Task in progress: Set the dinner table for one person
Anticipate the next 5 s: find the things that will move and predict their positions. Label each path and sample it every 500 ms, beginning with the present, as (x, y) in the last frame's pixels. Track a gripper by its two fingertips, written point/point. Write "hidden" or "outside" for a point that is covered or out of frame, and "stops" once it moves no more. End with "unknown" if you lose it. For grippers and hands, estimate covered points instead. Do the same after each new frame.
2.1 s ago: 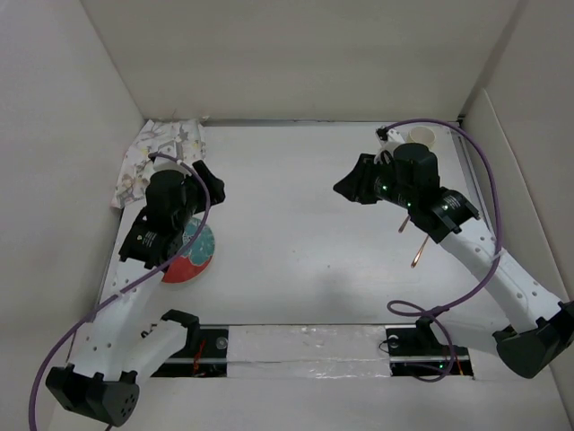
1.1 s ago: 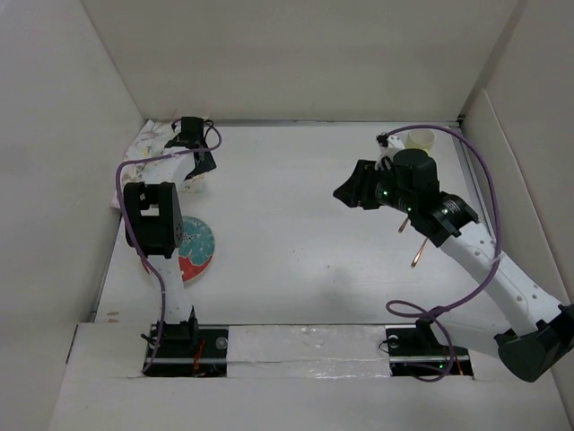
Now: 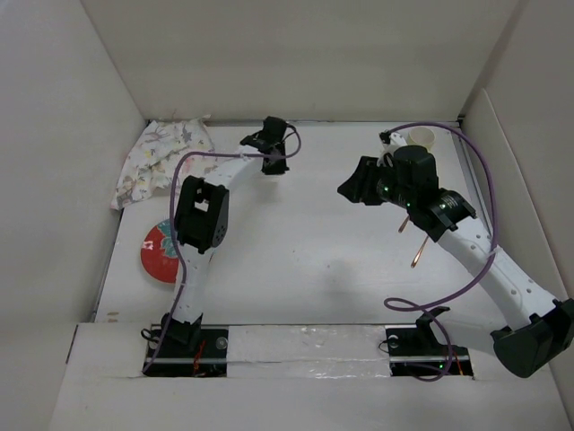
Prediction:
animal-print cloth placemat: (167, 162) (167, 162) (167, 162) (167, 162) (167, 162) (167, 162) (178, 165) (261, 172) (313, 174) stops
robot's left gripper: (278, 173)/(281, 172) (223, 166)/(236, 163) (216, 187)/(229, 184) (219, 186)/(222, 185) (218, 184)/(226, 183) (213, 186)/(221, 184) (227, 184)/(229, 183) (327, 176)/(338, 179) (282, 189)/(287, 189) (255, 200)/(266, 200) (255, 199)/(266, 200)
robot's right gripper: (338, 188)/(348, 188) (344, 188)/(354, 188) (343, 189)/(354, 189) (347, 188)/(357, 189) (345, 190)/(355, 190) (344, 192)/(355, 192) (348, 190)/(356, 191) (362, 190)/(372, 193) (361, 209)/(364, 211) (351, 228)/(363, 233) (349, 220)/(359, 225)

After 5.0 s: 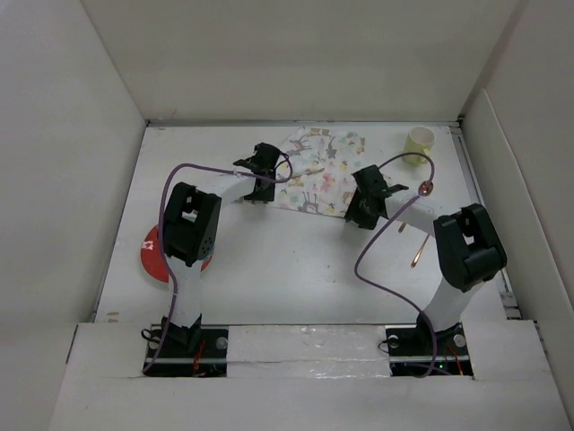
animal-print cloth placemat: (310, 173) (309, 173) (299, 172) (289, 167) (291, 147) (289, 132) (294, 155) (296, 168) (298, 178) (299, 183) (300, 186)
robot's left gripper: (255, 199)/(266, 199) (261, 197)/(263, 197) (245, 179)/(247, 179) (172, 113)/(174, 112) (183, 95)/(184, 93) (185, 94)/(185, 92) (204, 178)/(205, 176) (203, 205)/(204, 204) (203, 209)/(205, 208) (201, 217)/(208, 210) (217, 153)/(219, 152)
robot's right gripper: (349, 220)/(359, 225) (354, 216)/(354, 216) (361, 197)/(361, 197) (389, 141)/(389, 141) (385, 90)/(385, 90) (396, 92)/(396, 92) (379, 184)/(379, 184) (383, 206)/(383, 206) (389, 211)/(389, 211) (387, 211)/(394, 217) (314, 206)/(314, 206)

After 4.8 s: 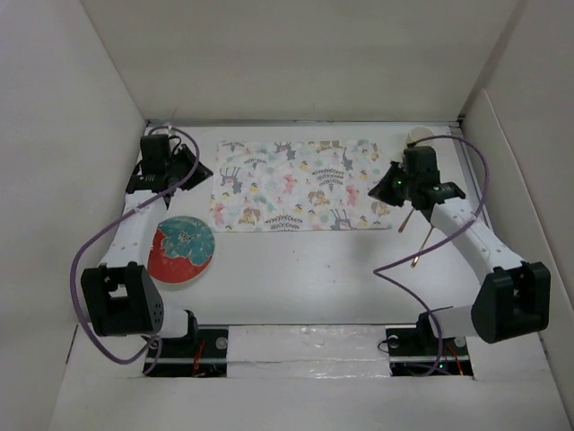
red and teal plate: (178, 250) (178, 250) (178, 250) (181, 246) (236, 196) (299, 161) (294, 181) stops
pale green mug: (419, 145) (419, 145) (419, 145) (419, 145) (419, 145) (419, 145) (419, 145) (419, 145) (419, 145) (415, 147) (398, 125)
robot's left gripper: (209, 174)/(212, 172) (217, 160)/(223, 159) (235, 201)/(245, 201) (223, 201)/(234, 201) (210, 158)/(233, 155) (242, 169)/(263, 167) (245, 170)/(265, 168) (249, 170)/(254, 170) (248, 177)/(256, 177) stops
robot's right gripper: (368, 194)/(368, 194) (249, 242)/(261, 244) (199, 258)/(211, 261) (198, 257)/(198, 257) (270, 173)/(270, 173) (316, 179)/(316, 179) (313, 191)/(316, 196) (346, 169)/(346, 169) (437, 123)/(448, 134) (432, 149)/(432, 149) (416, 127)/(416, 127)

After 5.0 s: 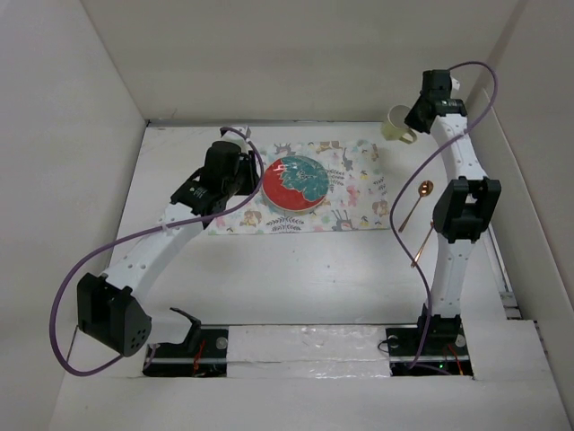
pale green mug: (397, 124) (375, 139) (366, 145) stops
copper spoon: (416, 206) (416, 206) (416, 206) (416, 206) (416, 206) (416, 206) (421, 192) (348, 166) (341, 172) (345, 183) (345, 183)
robot's left gripper: (249, 178)/(258, 178) (249, 178)/(258, 178) (248, 179)/(258, 179) (255, 186)/(264, 186) (261, 198)/(270, 199) (258, 199)/(267, 200) stops
robot's right gripper: (411, 125)/(411, 125) (380, 137)/(380, 137) (375, 135)/(384, 140) (427, 150)/(427, 150) (412, 203)/(419, 208) (413, 204)/(419, 207) (424, 195)/(424, 195) (350, 161)/(350, 161) (342, 172)/(342, 172) (346, 183)/(346, 183) (352, 176)/(352, 176)

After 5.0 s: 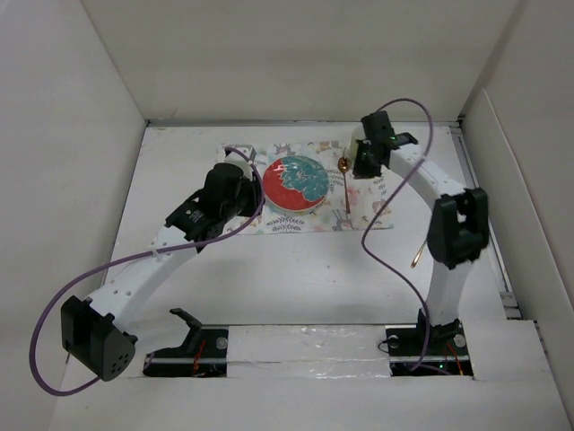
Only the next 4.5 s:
copper fork: (428, 238) (428, 238) (428, 238) (409, 202) (326, 143) (264, 164) (243, 187) (246, 193) stops
robot's left gripper: (257, 198)/(264, 199) (262, 209)/(269, 211) (266, 219)/(274, 222) (262, 216)/(270, 219) (251, 186)/(261, 187) (244, 194)/(255, 194) (242, 197)/(252, 197) (242, 199)/(252, 199) (241, 192)/(252, 193) (215, 137)/(237, 132)
robot's right gripper: (358, 176)/(358, 176) (428, 235)/(438, 248) (427, 233)/(433, 239) (427, 228)/(427, 228) (318, 123)/(318, 123) (253, 173)/(253, 173) (241, 184)/(241, 184) (243, 189)/(245, 189) (236, 175)/(242, 176) (407, 104)/(411, 108)

